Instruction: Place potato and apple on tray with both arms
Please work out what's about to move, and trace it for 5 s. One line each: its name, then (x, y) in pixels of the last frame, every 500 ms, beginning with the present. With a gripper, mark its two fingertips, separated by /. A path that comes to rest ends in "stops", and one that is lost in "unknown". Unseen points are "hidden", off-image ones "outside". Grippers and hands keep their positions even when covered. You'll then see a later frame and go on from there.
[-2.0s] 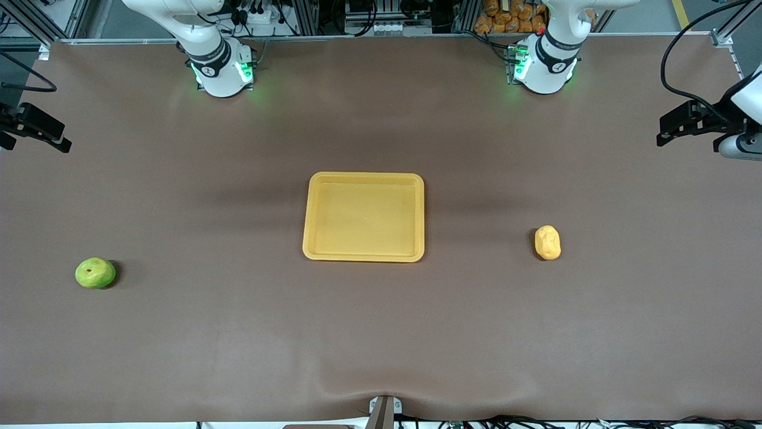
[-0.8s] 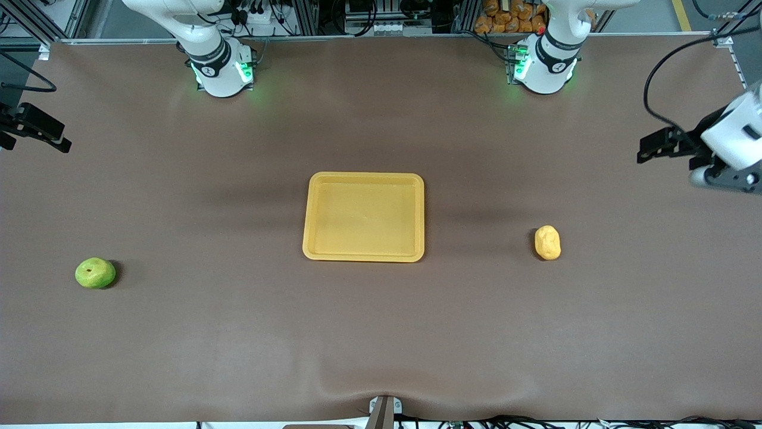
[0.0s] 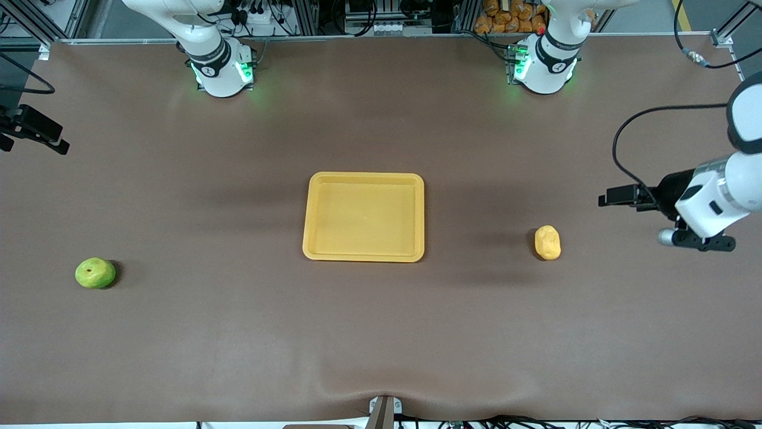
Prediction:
yellow potato: (548, 243) (548, 243) (548, 243) (548, 243) (548, 243) (548, 243) (551, 248) (530, 253) (494, 248) (444, 242) hidden
robot's left gripper: (603, 206)/(639, 211) (586, 218)/(620, 222) (565, 235)/(600, 237) (550, 247)/(583, 245) (540, 243)/(571, 241) (538, 242)/(568, 240) (543, 248)/(562, 247) (532, 260)/(551, 257) (483, 249)/(503, 245) (428, 233)/(448, 227) (399, 237)/(417, 230)
robot's right gripper: (14, 147)/(65, 150) (15, 157)/(65, 161) (22, 166)/(71, 169) (23, 173)/(71, 177) (21, 181)/(70, 186) (19, 186)/(67, 192) (34, 204)/(79, 210) (33, 217)/(75, 222) (39, 230)/(80, 233) (49, 247)/(89, 248) (60, 259)/(98, 258)

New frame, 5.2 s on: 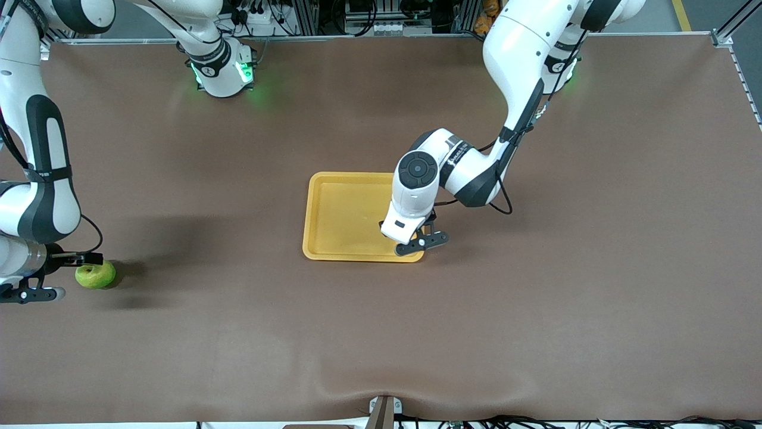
green apple: (95, 273) (95, 273) (95, 273) (93, 273) (93, 275) (101, 273) (111, 270) (134, 266) (181, 259) (227, 252) (263, 244)
robot's left gripper: (397, 235)/(415, 230) (400, 223)/(418, 219) (395, 223)/(426, 216) (449, 235)/(484, 224) (536, 243)/(575, 232) (571, 222)/(612, 214) (606, 189)/(652, 188) (617, 157)/(667, 161) (622, 146)/(672, 151) (625, 136)/(676, 141) (635, 134)/(684, 138)
robot's right gripper: (61, 263)/(98, 262) (65, 270)/(101, 267) (69, 273)/(105, 270) (71, 271)/(106, 269) (76, 273)/(107, 272) (75, 268)/(105, 267) (88, 265)/(118, 262) (118, 269)/(148, 265) (162, 263)/(193, 262) (208, 252)/(238, 256) (255, 242)/(285, 249)

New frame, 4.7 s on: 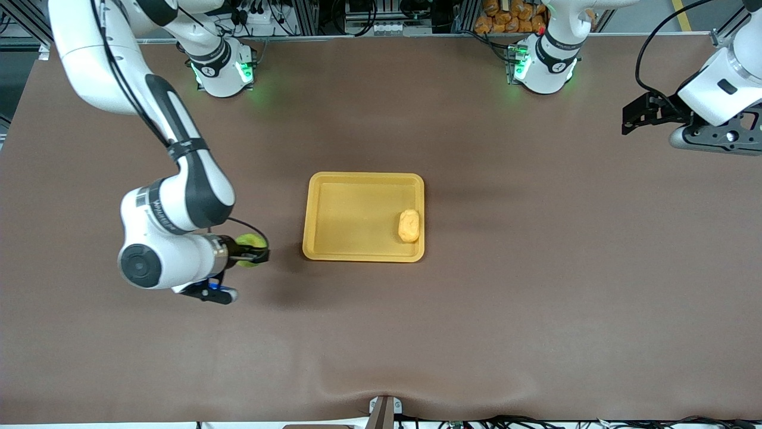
green apple: (249, 249) (275, 240) (299, 229) (310, 223) (319, 220) (325, 216) stops
robot's left gripper: (627, 135)/(678, 140) (636, 134)/(686, 137) (637, 141)/(687, 145) (639, 146)/(690, 150) (634, 148)/(686, 152) (634, 148)/(686, 152) (639, 148)/(692, 152) (653, 149)/(705, 151) (649, 149)/(702, 151) (638, 148)/(690, 152) (628, 147)/(680, 152)
robot's right gripper: (234, 245)/(264, 251) (267, 238)/(295, 245) (286, 223)/(314, 230) (296, 217)/(323, 225) (306, 212)/(333, 220) (310, 210)/(336, 218) (311, 209)/(340, 219) (310, 214)/(340, 224) (267, 223)/(300, 237) (211, 229)/(243, 250) (142, 215)/(176, 235)

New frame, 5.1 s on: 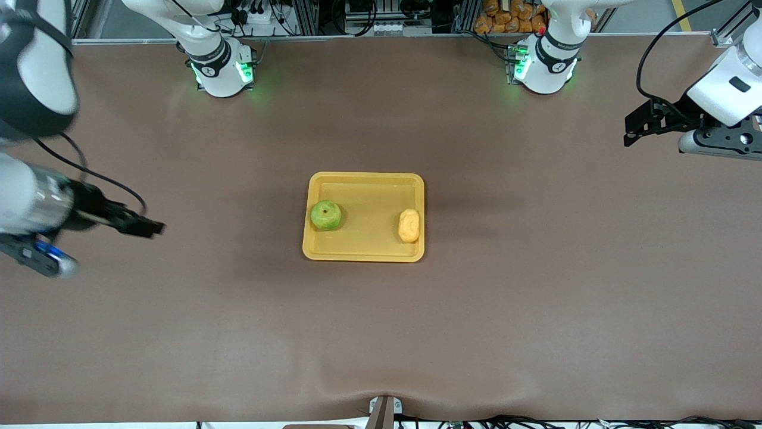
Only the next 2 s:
robot's right gripper: (127, 210)/(163, 228) (61, 170)/(107, 177) (64, 137)/(113, 140) (69, 135)/(118, 138) (31, 134)/(81, 135)

